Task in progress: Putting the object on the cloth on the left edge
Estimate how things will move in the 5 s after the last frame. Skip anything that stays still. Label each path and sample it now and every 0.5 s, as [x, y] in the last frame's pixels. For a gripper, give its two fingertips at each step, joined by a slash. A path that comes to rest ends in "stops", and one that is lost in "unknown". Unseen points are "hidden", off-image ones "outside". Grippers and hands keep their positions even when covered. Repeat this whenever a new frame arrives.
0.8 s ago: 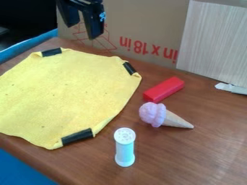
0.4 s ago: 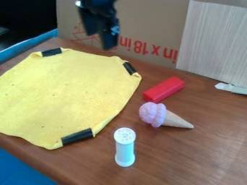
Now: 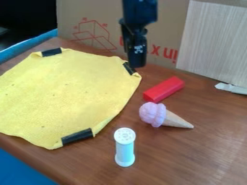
pink toy ice cream cone: [162, 117] [162, 117] [162, 117] [160, 114] [149, 100] [138, 86] [117, 68] [85, 47] [64, 45] [47, 44] [54, 49]
black robot gripper: [137, 66]/[132, 53] [146, 87]/[144, 73] [154, 108]/[155, 93] [160, 123]/[161, 107] [151, 111]/[147, 96] [142, 99]/[132, 84] [125, 80]/[108, 68] [99, 55]/[75, 49] [75, 54]/[58, 47] [55, 54]/[44, 46] [56, 59]/[51, 50]

